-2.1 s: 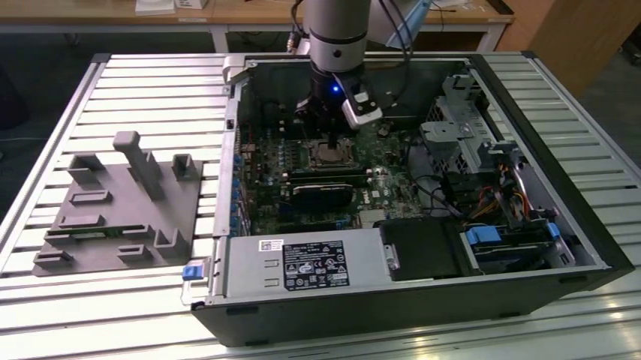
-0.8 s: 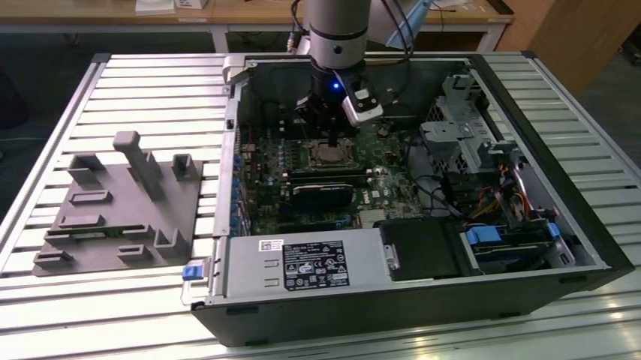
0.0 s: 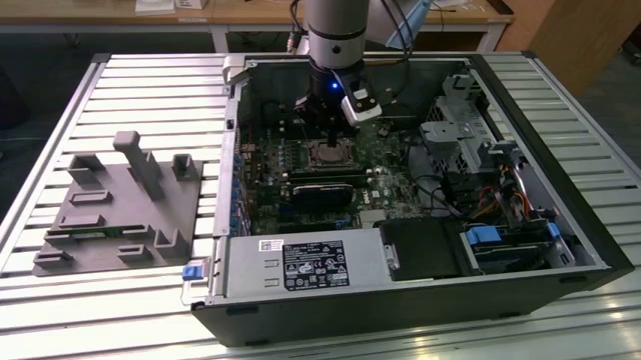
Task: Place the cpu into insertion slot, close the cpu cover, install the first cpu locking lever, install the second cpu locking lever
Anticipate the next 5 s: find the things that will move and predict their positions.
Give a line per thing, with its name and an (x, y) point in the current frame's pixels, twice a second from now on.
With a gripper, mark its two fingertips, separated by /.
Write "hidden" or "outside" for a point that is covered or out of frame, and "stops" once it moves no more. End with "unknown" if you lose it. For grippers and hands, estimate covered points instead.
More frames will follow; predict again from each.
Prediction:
gripper: (333, 149)/(333, 149) (326, 149)/(326, 149) (317, 150)/(316, 150) (308, 151)/(308, 150) (302, 151)/(301, 151) (300, 149)/(299, 149) (300, 146)/(299, 146) (299, 142)/(299, 142) (297, 140)/(297, 140) (294, 136)/(294, 136) (293, 131)/(293, 131)

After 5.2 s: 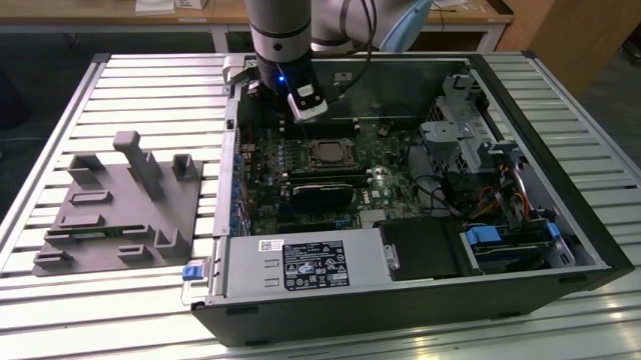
metal cpu locking lever: (304, 132) (308, 131) (311, 130) (314, 129) (317, 130) (319, 130) (322, 131) stops
gripper: (293, 130)/(293, 130) (295, 129)/(295, 129) (303, 129)/(303, 129) (312, 128)/(311, 128) (318, 128)/(318, 128) (318, 128)/(318, 128) (319, 129)/(318, 129) (320, 131)/(319, 131) (322, 132)/(322, 132) stops

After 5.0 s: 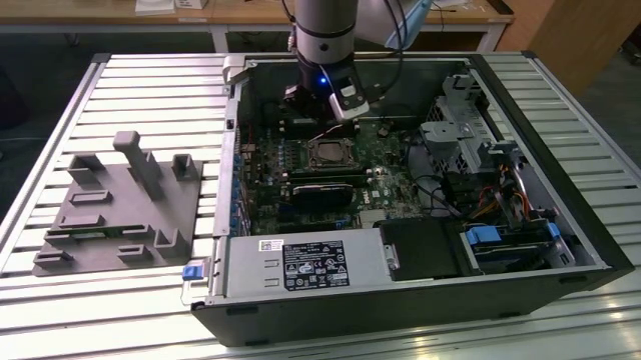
gripper: (324, 135)/(324, 135) (327, 136)/(327, 136) (330, 136)/(330, 136) (331, 134)/(331, 134) (332, 134)/(331, 134) stops

